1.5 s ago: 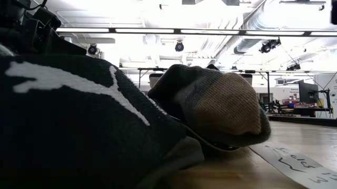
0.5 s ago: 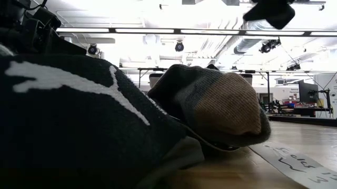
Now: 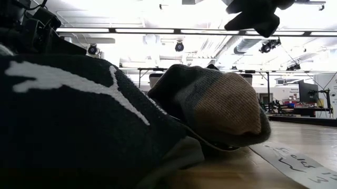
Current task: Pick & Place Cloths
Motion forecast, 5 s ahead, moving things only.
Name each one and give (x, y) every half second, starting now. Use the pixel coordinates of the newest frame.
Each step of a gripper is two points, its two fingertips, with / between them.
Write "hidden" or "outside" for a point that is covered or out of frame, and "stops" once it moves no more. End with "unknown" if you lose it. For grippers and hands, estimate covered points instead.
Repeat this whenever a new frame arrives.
brown and gray striped sock: (212, 105) (212, 105) (212, 105) (212, 105) (212, 105) (212, 104) (208, 93) (201, 76) (199, 68) (207, 84) (205, 79)
robot's right gripper: (227, 14)/(226, 28) (233, 21)/(232, 38) (245, 90)/(257, 108) (232, 74)/(243, 95) (246, 88)/(259, 110) (219, 85)/(231, 107) (221, 92)/(226, 101) (215, 46)/(215, 46) (217, 36)/(217, 36) (213, 71)/(213, 71) (211, 73)/(196, 77)

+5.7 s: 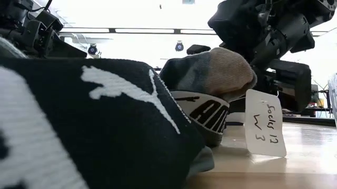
black Puma underwear: (103, 123) (103, 122) (103, 117) (135, 100) (202, 70) (190, 24) (246, 7) (310, 9) (320, 25) (321, 30) (323, 30)
brown and gray striped sock: (209, 76) (208, 82) (210, 80) (219, 63) (245, 42) (216, 25) (260, 13) hidden hidden hidden hidden
pale green ribbed sock: hidden hidden hidden hidden (111, 131) (136, 135) stops
gray sock with blue toe: hidden hidden hidden hidden (192, 66) (241, 118) (254, 131) stops
robot's right gripper: (198, 114)/(180, 101) (182, 113)/(163, 104) (181, 134)/(164, 131) (173, 98)/(173, 98) outside outside outside outside outside outside outside

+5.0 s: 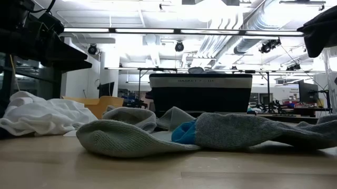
black Puma underwear: (323, 30) (326, 32) (329, 33) (332, 34) (331, 35) stops
robot's right gripper: outside outside outside outside outside outside outside outside outside outside outside/(327, 14)

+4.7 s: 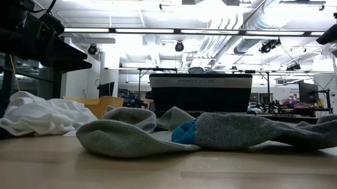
robot's right gripper: outside outside/(334, 22) outside outside outside outside outside outside outside outside outside

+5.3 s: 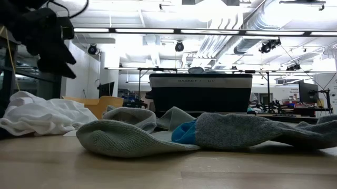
white cloth with tag: (45, 110) (45, 110) (45, 111) (45, 112) (46, 112) (63, 92) (111, 49) (142, 26) (153, 21) (160, 21) (164, 22)
robot's left gripper: (73, 77)/(74, 64) (34, 97)/(44, 88) (26, 107)/(39, 96) (23, 116)/(32, 107) (23, 123)/(24, 122) (58, 94)/(58, 94) (113, 40)/(113, 39) (142, 6)/(142, 5) (149, 6)/(149, 6) (153, 15)/(153, 16) (155, 11)/(155, 11)
robot's right gripper: outside outside outside outside/(240, 4) outside/(238, 0) outside outside/(231, 7) outside outside outside (158, 5)/(171, 3)

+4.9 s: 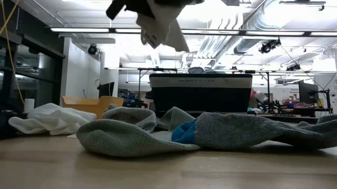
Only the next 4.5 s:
white cloth with tag: (163, 23) (167, 19) (171, 17) (175, 19) (220, 9) (252, 3) hidden hidden hidden hidden
robot's left gripper: (155, 14)/(155, 14) outside outside outside/(154, 1) outside (124, 22)/(119, 21) (115, 38)/(110, 36) (112, 43)/(106, 40) stops
robot's right gripper: outside (153, 3)/(163, 11) (161, 8)/(163, 9) (165, 10)/(166, 11) outside outside outside outside outside outside

